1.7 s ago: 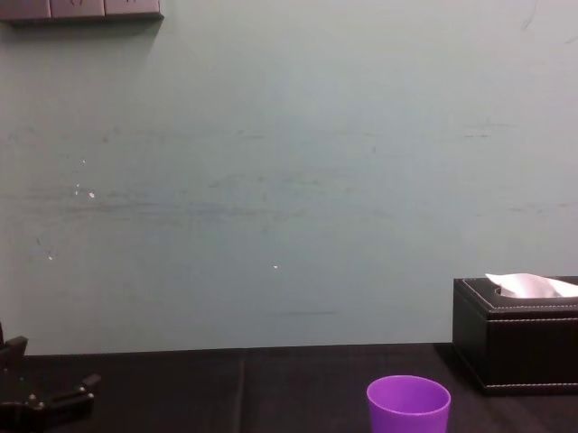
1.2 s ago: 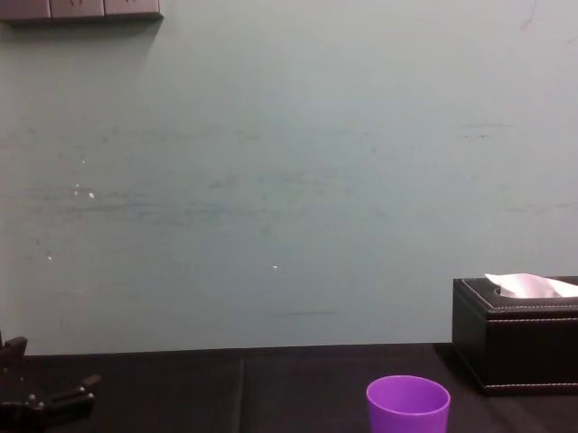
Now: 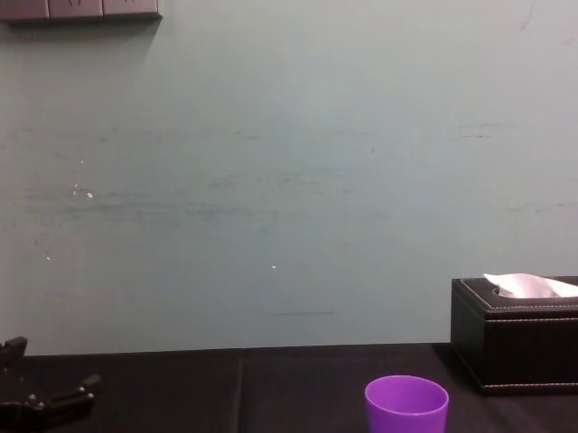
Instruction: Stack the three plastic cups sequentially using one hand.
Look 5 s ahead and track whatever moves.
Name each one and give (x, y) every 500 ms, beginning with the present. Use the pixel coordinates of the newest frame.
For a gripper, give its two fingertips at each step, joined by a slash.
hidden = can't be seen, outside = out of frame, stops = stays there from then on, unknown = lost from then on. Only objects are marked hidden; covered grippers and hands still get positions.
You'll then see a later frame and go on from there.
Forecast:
lime green plastic cup: hidden hidden hidden hidden (548, 360) (480, 326) (434, 328) (416, 336) (410, 346) (409, 351) (409, 380)
right gripper: outside outside outside outside (507, 352)/(551, 332) (438, 320)/(485, 303) (395, 323)/(437, 305) (377, 331)/(418, 312) (371, 340)/(412, 321) (370, 345)/(411, 326) (368, 346)/(414, 320)

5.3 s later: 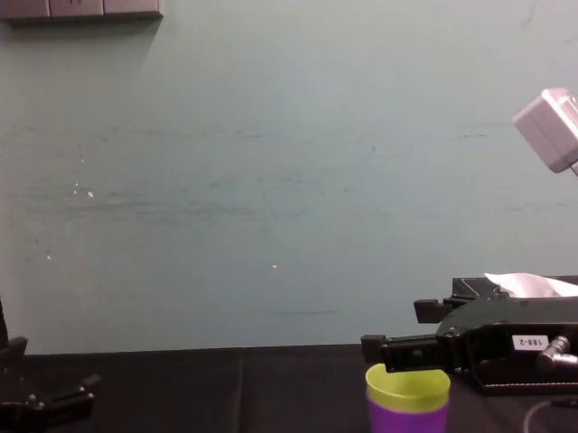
right gripper: (366, 348)/(419, 311) (366, 348)/(419, 311) (411, 346)/(462, 309) (500, 389)/(535, 348) (554, 415)/(576, 372) outside outside outside outside outside outside

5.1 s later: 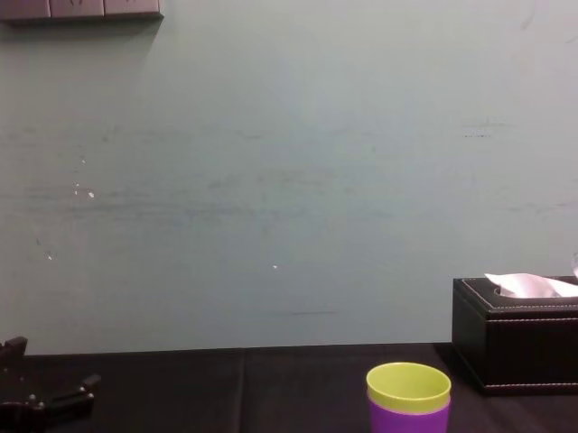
blue plastic cup: hidden hidden hidden (459, 411) (448, 357) (437, 299) (422, 311) (412, 321) (409, 338) (409, 356) (408, 376)
right gripper: outside outside outside (433, 419)/(481, 386) (422, 359)/(465, 335) (410, 296)/(447, 281) (396, 307)/(432, 292) (386, 317)/(422, 302) (384, 336)/(419, 318) (383, 345)/(421, 320) (381, 349)/(424, 317)

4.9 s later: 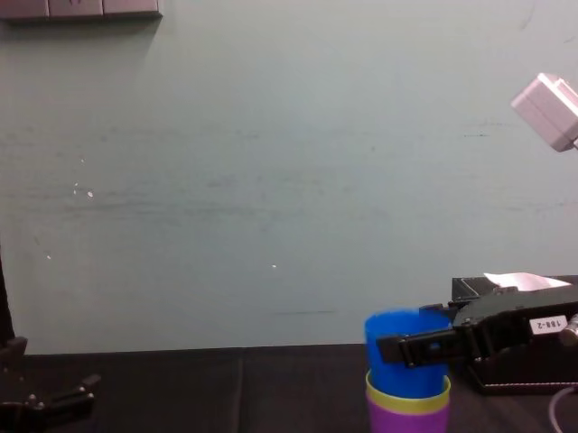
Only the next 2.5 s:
blue plastic cup: (408, 371) (408, 410) stops
right gripper: (381, 349)/(424, 318) (380, 349)/(427, 315) (404, 318)/(452, 288) (493, 305)/(548, 279) (539, 353)/(576, 325) (546, 373)/(576, 343)

